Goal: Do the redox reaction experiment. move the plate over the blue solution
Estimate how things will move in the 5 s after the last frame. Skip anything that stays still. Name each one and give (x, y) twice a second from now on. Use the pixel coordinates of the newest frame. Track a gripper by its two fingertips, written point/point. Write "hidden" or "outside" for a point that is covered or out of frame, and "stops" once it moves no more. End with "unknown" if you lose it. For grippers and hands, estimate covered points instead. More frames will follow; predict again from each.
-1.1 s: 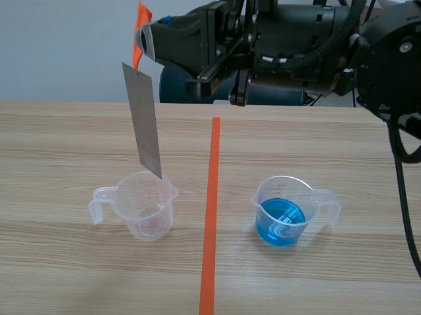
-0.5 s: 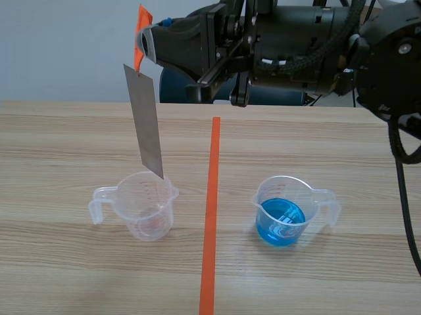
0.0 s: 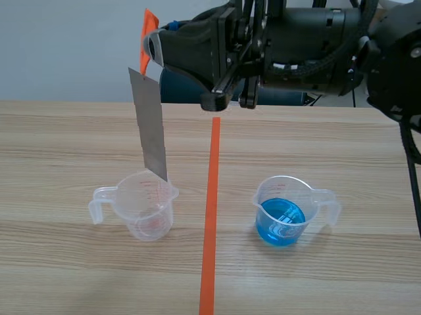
metal plate with orange tab: (149, 108) (161, 115) (175, 118) (203, 116) (248, 118) (273, 119) (296, 115) (324, 110) (334, 111) (328, 119) (324, 120)
robot's left gripper: outside outside outside outside outside outside (47, 191)/(47, 193) (93, 177)/(94, 179) (133, 160)/(133, 160) (176, 146)/(176, 147) (207, 146)/(207, 146)
robot's right gripper: (159, 43)/(160, 42) (171, 52)/(172, 51) (187, 48)/(188, 47) (224, 45)/(224, 44) (273, 47)/(273, 45) (306, 46)/(306, 45) (339, 43)/(339, 42) (369, 33)/(369, 31) (377, 38)/(377, 37) (374, 44)/(374, 42) (363, 49)/(363, 48)

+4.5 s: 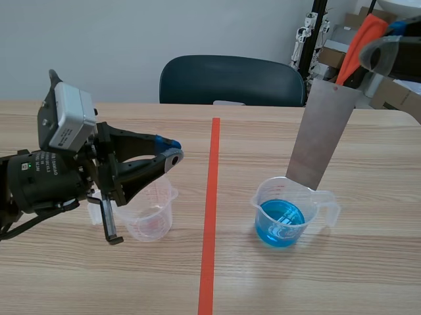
metal plate with orange tab: (328, 119) (324, 120) (320, 121) (318, 119) stops
robot's left gripper: (176, 146)/(176, 147) (207, 146)/(207, 146) (218, 158)/(218, 158) (223, 163)/(223, 163) (231, 168)/(231, 168) (240, 172)/(240, 172) stops
robot's right gripper: (374, 44)/(374, 42) (363, 49)/(363, 48) (363, 49)/(363, 48) (363, 47)/(363, 46) (363, 47)/(363, 45) (364, 44)/(364, 43) stops

